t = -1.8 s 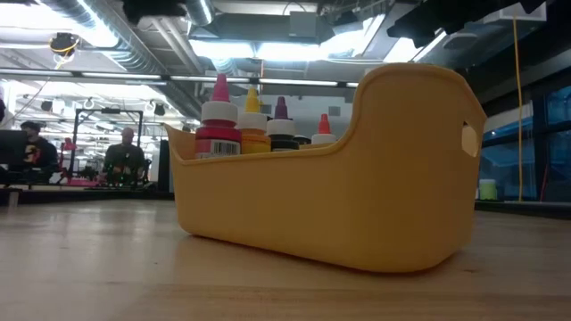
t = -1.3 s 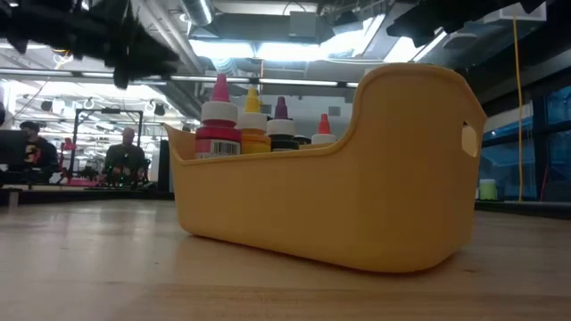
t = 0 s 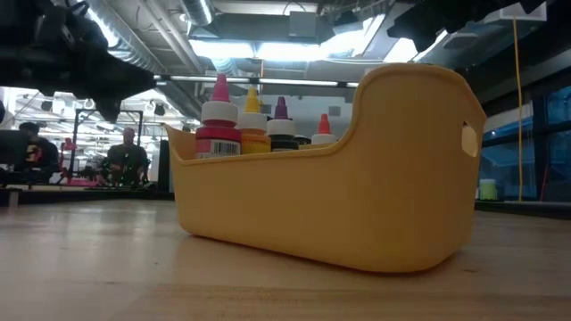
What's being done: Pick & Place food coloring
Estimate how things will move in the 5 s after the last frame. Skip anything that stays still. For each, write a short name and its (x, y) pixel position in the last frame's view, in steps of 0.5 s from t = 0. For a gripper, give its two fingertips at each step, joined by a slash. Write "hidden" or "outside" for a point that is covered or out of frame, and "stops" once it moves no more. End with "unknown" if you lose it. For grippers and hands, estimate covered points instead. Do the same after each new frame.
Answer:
robot's right gripper: (394, 26)/(387, 34) (394, 25)/(387, 33) (391, 24)/(387, 36) (406, 76)/(406, 88) (398, 115)/(406, 125) (404, 155)/(412, 158) (402, 163)/(411, 167) (404, 164)/(412, 167) (404, 178)/(411, 180) (410, 181)/(413, 181) (418, 178)/(421, 178)

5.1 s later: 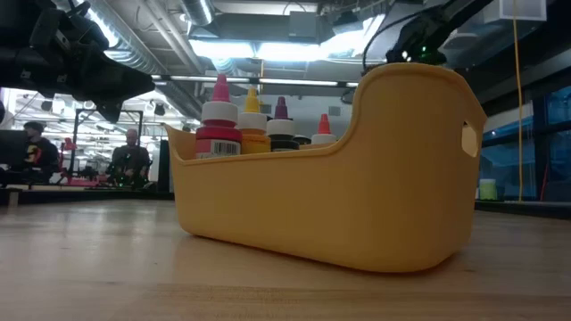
blue food coloring bottle: hidden hidden hidden (397, 12) (369, 2) (344, 12) (335, 37) (313, 72) (315, 124) (316, 138) (316, 153)
robot's right gripper: (419, 172)/(421, 173) (410, 100)/(409, 105) (406, 34)/(402, 47) outside/(417, 9) outside outside (353, 24)/(341, 49) (330, 63)/(323, 83) (327, 122)/(322, 135) (322, 140)/(318, 151) (329, 159)/(327, 167)

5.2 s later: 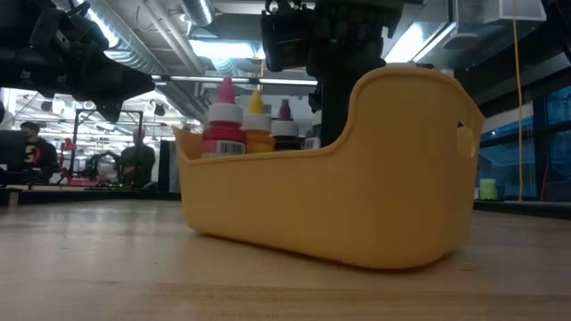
robot's right gripper: (328, 161)/(326, 169) (330, 153)/(328, 165) (325, 52)/(321, 73) (368, 24)/(349, 41) (382, 75)/(356, 87) (371, 121)/(338, 129) (347, 120)/(315, 126) (355, 153)/(318, 158) (340, 170)/(307, 172) (335, 173)/(314, 174) (341, 176)/(332, 177)

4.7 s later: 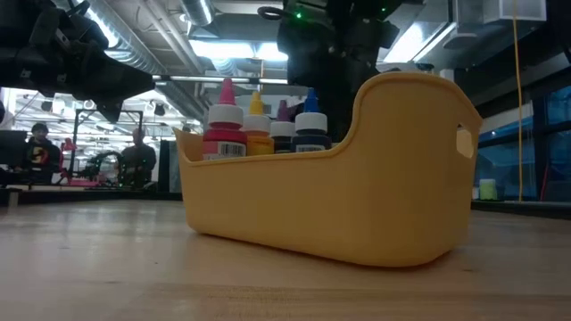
red food coloring bottle: hidden hidden hidden hidden hidden (351, 120) (350, 37) (351, 10) hidden hidden hidden
robot's right gripper: (332, 174)/(320, 175) (343, 176)/(327, 177) (333, 170)/(302, 170) (326, 169)/(306, 169) (333, 172)/(315, 171) (361, 122)/(346, 125) (362, 15)/(349, 26) outside/(352, 3) outside outside outside

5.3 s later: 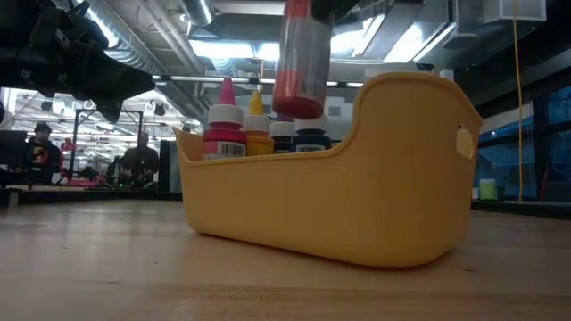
red food coloring bottle: (303, 43) (288, 96) (275, 140) (266, 156) (263, 156) stops
robot's right gripper: (321, 28)/(305, 49) (300, 90)/(287, 104) (281, 115)/(271, 125) (275, 155)/(266, 160) (269, 137)/(261, 146) (277, 13)/(267, 41) outside outside outside/(462, 5) (464, 29)/(463, 30) (455, 81)/(455, 81)

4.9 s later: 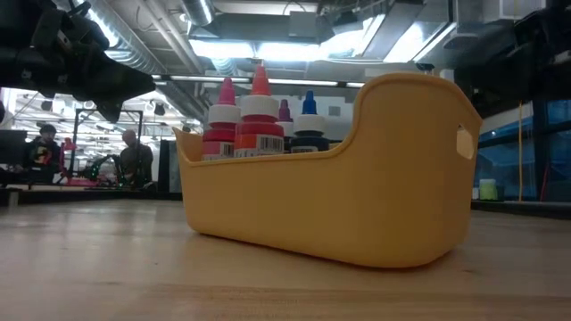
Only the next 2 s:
robot's right gripper: (456, 73)/(456, 73) (452, 84)/(451, 84) stops

